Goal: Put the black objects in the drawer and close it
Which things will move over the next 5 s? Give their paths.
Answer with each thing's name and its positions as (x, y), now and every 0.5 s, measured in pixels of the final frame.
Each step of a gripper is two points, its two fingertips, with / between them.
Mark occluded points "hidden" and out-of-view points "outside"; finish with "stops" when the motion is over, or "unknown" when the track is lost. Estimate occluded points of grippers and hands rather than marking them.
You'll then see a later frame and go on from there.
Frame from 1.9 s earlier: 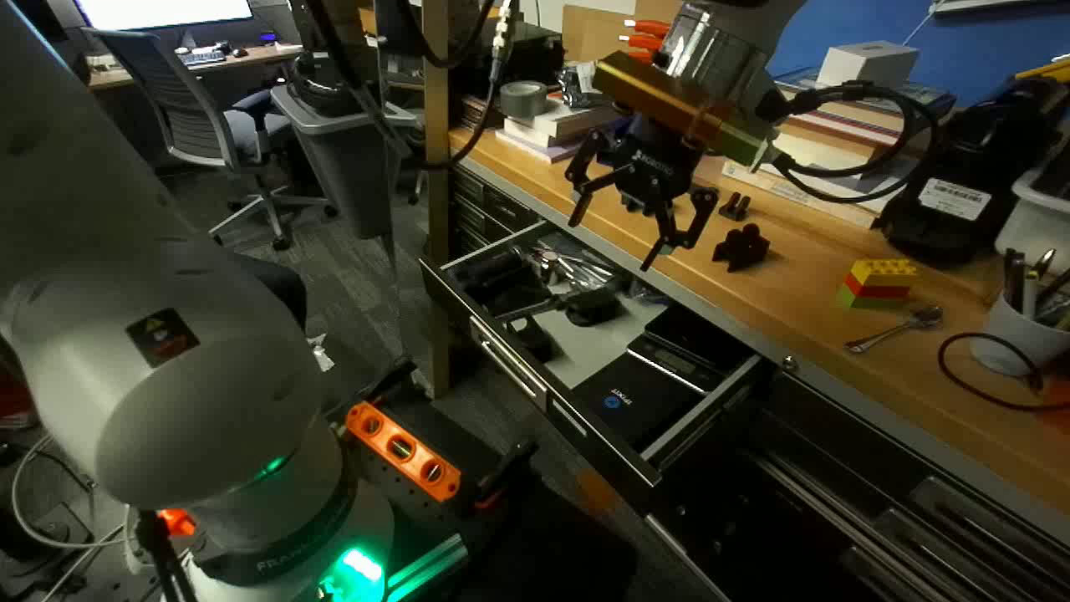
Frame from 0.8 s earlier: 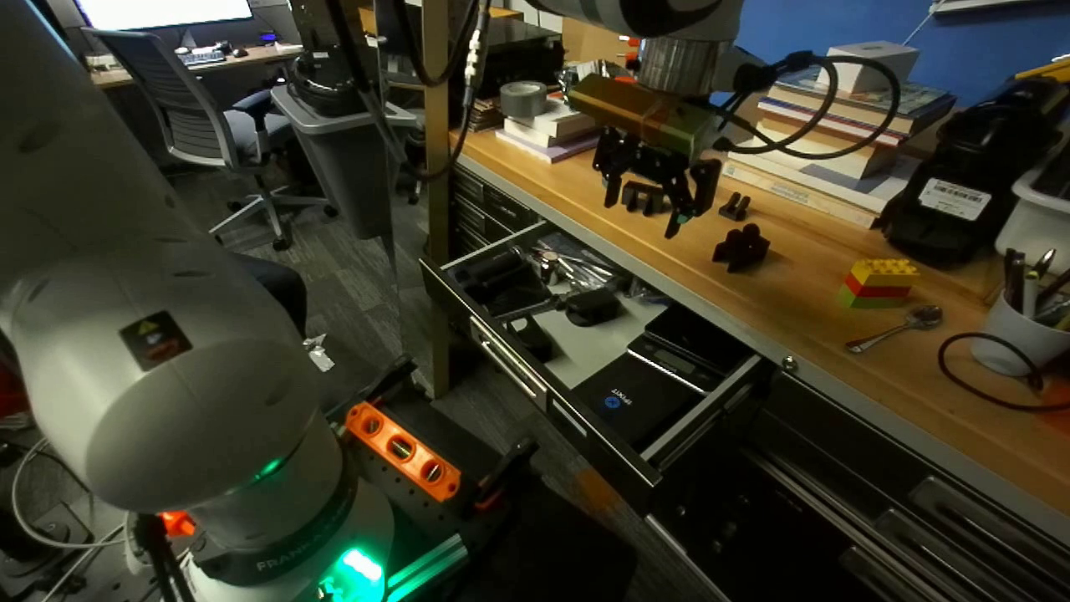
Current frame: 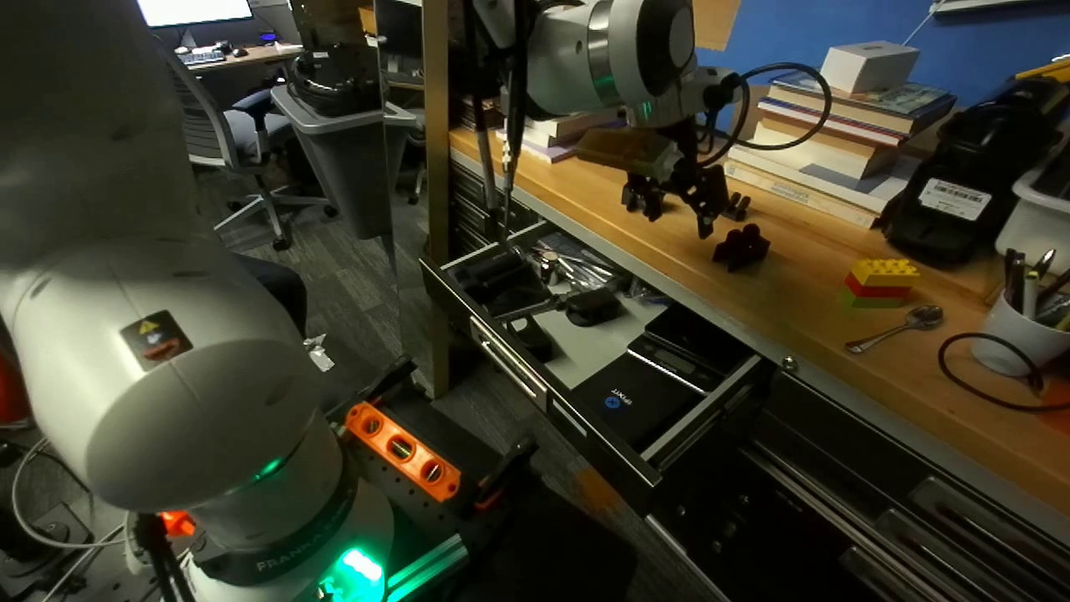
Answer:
black plastic bracket: (741, 247) (741, 247) (741, 247) (741, 248) (741, 249) (678, 253) (585, 286) (592, 295) (599, 304) (606, 313) (613, 319)
gripper: (705, 234)/(657, 219) (739, 234)/(691, 220) (757, 259)/(712, 239) (757, 273)/(720, 254) (745, 269)/(727, 259) (683, 272)/(665, 260) (594, 300)/(576, 287) (579, 319)/(562, 306) (583, 325)/(568, 313) (599, 321)/(584, 309) (612, 327)/(596, 315)

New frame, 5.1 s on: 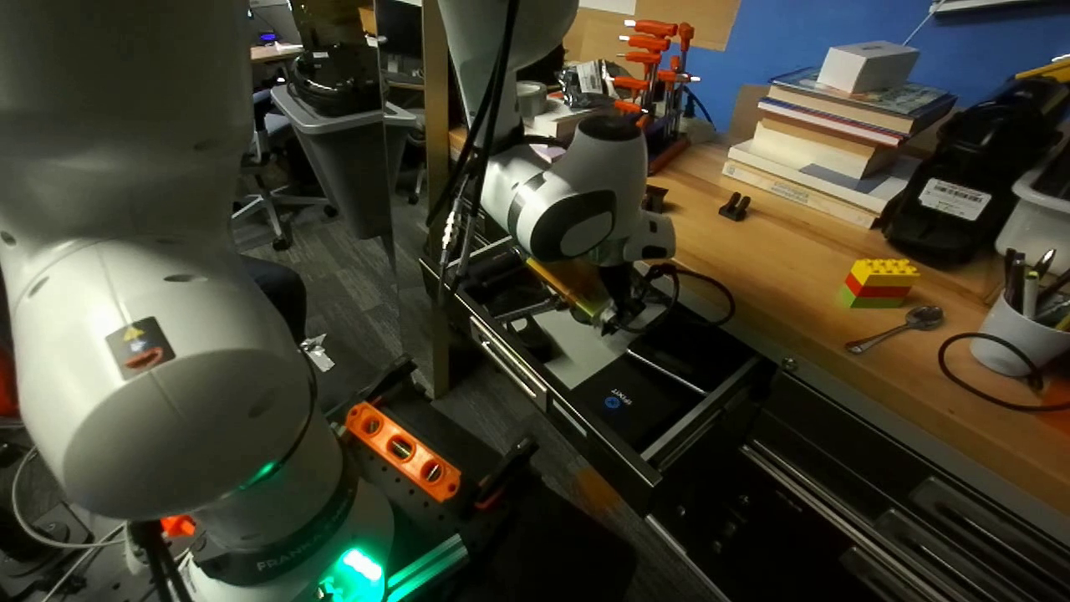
gripper: (612, 329)/(596, 317) (615, 338)/(600, 326) (628, 344)/(602, 321) (631, 320)/(594, 294) (639, 260)/(598, 237) (615, 201)/(575, 180) (615, 192)/(571, 175) (644, 212)/(599, 199) (659, 213)/(612, 204) (663, 212)/(616, 205) (653, 212)/(626, 208)

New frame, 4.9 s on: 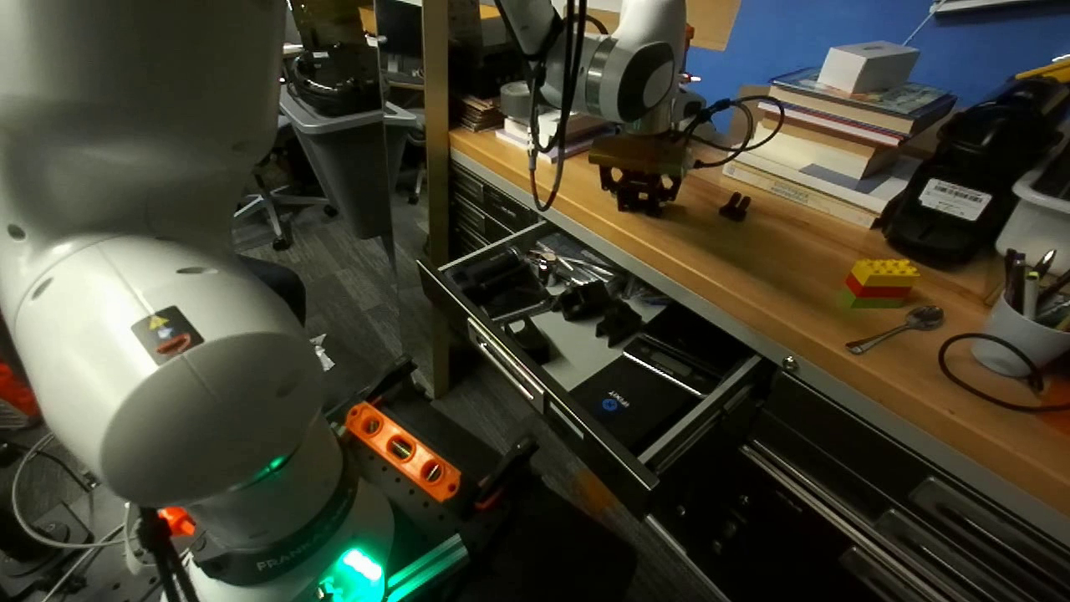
black pronged block: (640, 197) (645, 200) (634, 219) (599, 271) (580, 306) (585, 314) (590, 321) stops
gripper: (656, 214)/(622, 209) (651, 213)/(631, 210) (641, 232)/(620, 227) (606, 275)/(586, 267) (583, 318)/(564, 308) (578, 337)/(563, 324) (591, 338)/(578, 324) (595, 341)/(576, 321) (612, 327)/(579, 298) (621, 275)/(584, 252) (654, 206)/(614, 187)

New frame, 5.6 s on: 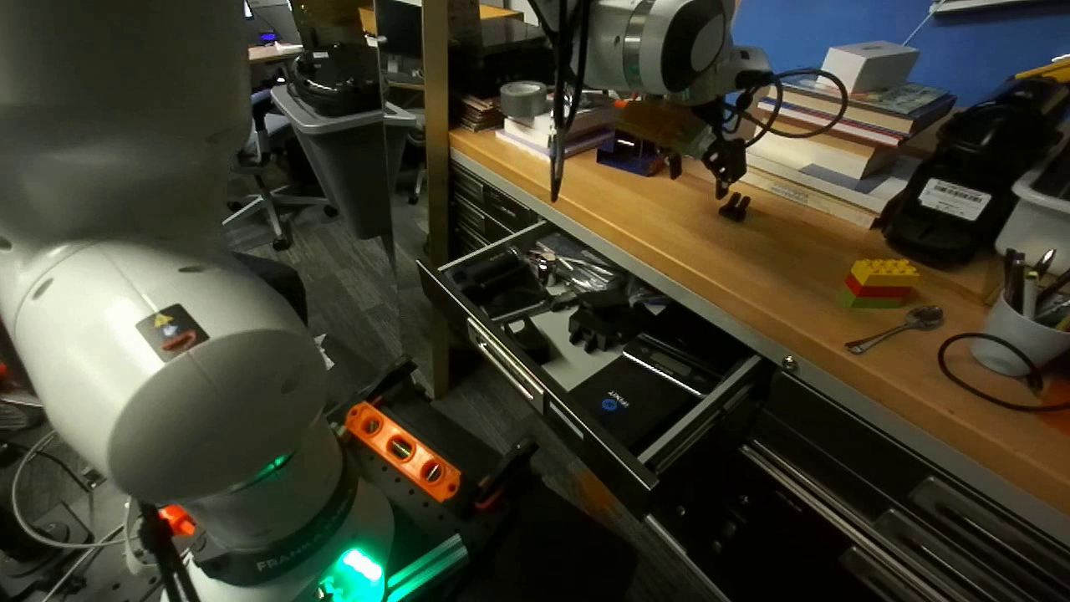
small black clip: (734, 207) (734, 207) (734, 207) (735, 208) (736, 209) (695, 220) (654, 231) (613, 243) (572, 273) (555, 285) (549, 296)
gripper: (721, 195)/(678, 178) (751, 207)/(707, 191) (766, 208)/(722, 194) (758, 211)/(738, 204) (752, 211)/(738, 207) (728, 223)/(714, 218) (682, 233)/(669, 228) (627, 253)/(614, 245) (588, 277)/(577, 268) (569, 286)/(559, 277) (563, 293)/(554, 284)

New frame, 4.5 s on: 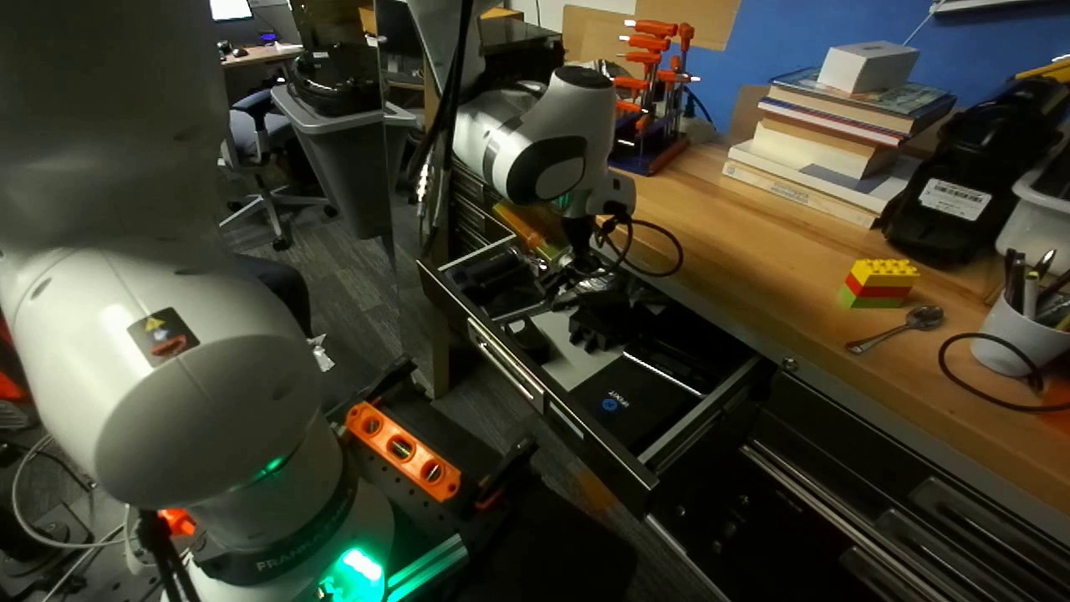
black plastic bracket: (624, 323) (624, 323) (624, 323) (624, 323) (624, 323) (624, 323) (624, 323) (624, 323) (627, 320) (631, 317) (640, 309)
black pronged block: (592, 329) (592, 329) (592, 329) (592, 329) (592, 329) (592, 329) (592, 329) (592, 329) (596, 326) (599, 323) (609, 315)
small black clip: (553, 286) (548, 297) (547, 305) (549, 312) (550, 314) (550, 314) (550, 314) (550, 314) (554, 312) (557, 311) (566, 305)
gripper: (569, 286)/(559, 277) (563, 293)/(553, 285) (561, 300)/(552, 291) (573, 309)/(552, 287) (597, 307)/(569, 278) (598, 304)/(584, 275) (564, 311)/(569, 288) (524, 324)/(545, 304) (492, 344)/(524, 321) (500, 350)/(531, 321) (523, 346)/(552, 313)

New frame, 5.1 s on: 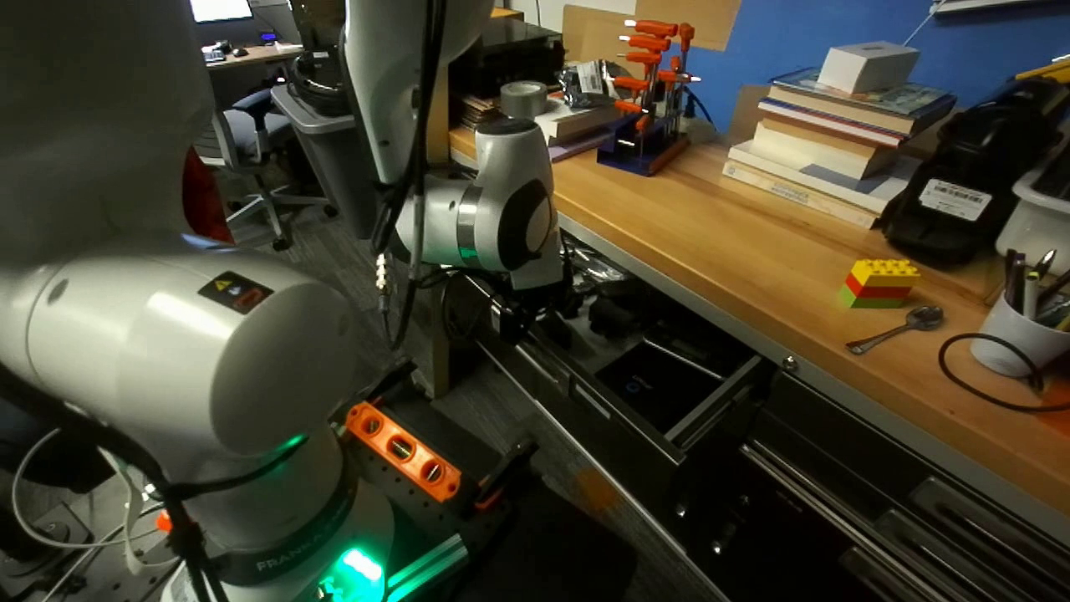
black plastic bracket: (644, 306) (656, 299) (664, 294) stops
black pronged block: (612, 313) (628, 306) (639, 301) stops
small black clip: (568, 303) (582, 296) (592, 289) stops
black metal drawer: (605, 343) (616, 336) (624, 331) stops
gripper: (527, 345)/(556, 311) (556, 341)/(581, 302) (569, 325)/(585, 282) (569, 318)/(584, 278) (549, 311)/(571, 279) (509, 324)/(546, 305) (501, 353)/(539, 337) (495, 382)/(529, 364) (480, 381)/(510, 358) (473, 372)/(500, 345) (493, 376)/(513, 349)

